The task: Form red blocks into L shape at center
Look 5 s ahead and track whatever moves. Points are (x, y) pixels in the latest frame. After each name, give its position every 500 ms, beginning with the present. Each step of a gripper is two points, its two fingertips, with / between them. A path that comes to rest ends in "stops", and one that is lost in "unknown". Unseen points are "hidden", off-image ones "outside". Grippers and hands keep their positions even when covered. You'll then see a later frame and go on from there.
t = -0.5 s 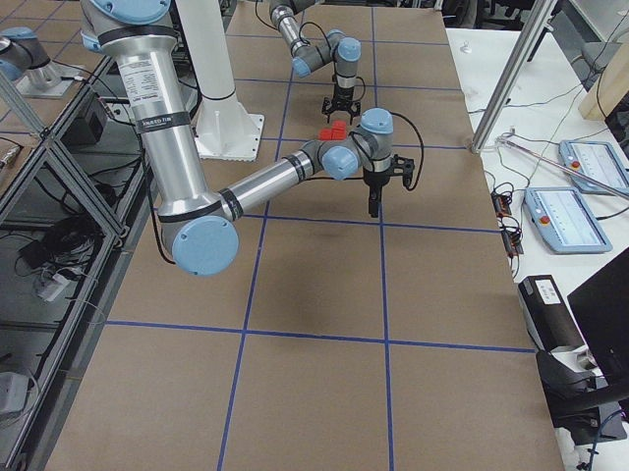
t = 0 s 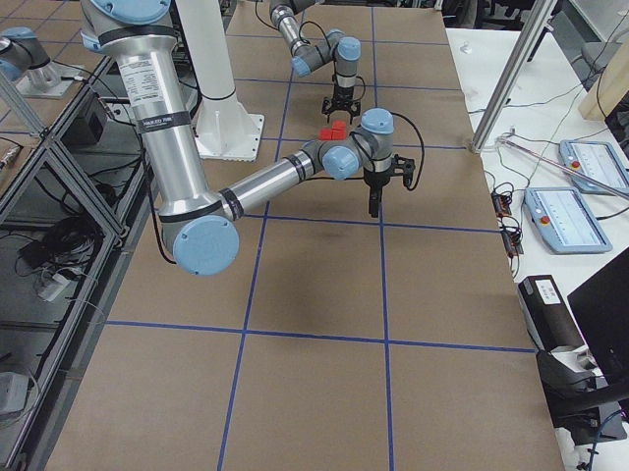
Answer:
robot's left gripper: (327, 121)/(348, 123) (328, 110)/(349, 112) (318, 70)/(333, 77) (336, 31)/(342, 40) (352, 5)/(352, 13) outside/(352, 7) outside/(352, 6) outside/(351, 6) outside/(352, 3) stops
robot's right gripper: (378, 195)/(375, 216) (378, 195)/(375, 216) (382, 195)/(378, 217) (394, 207)/(392, 232) (391, 230)/(395, 260) (386, 226)/(391, 256) (377, 233)/(382, 262) (375, 240)/(380, 269) stops

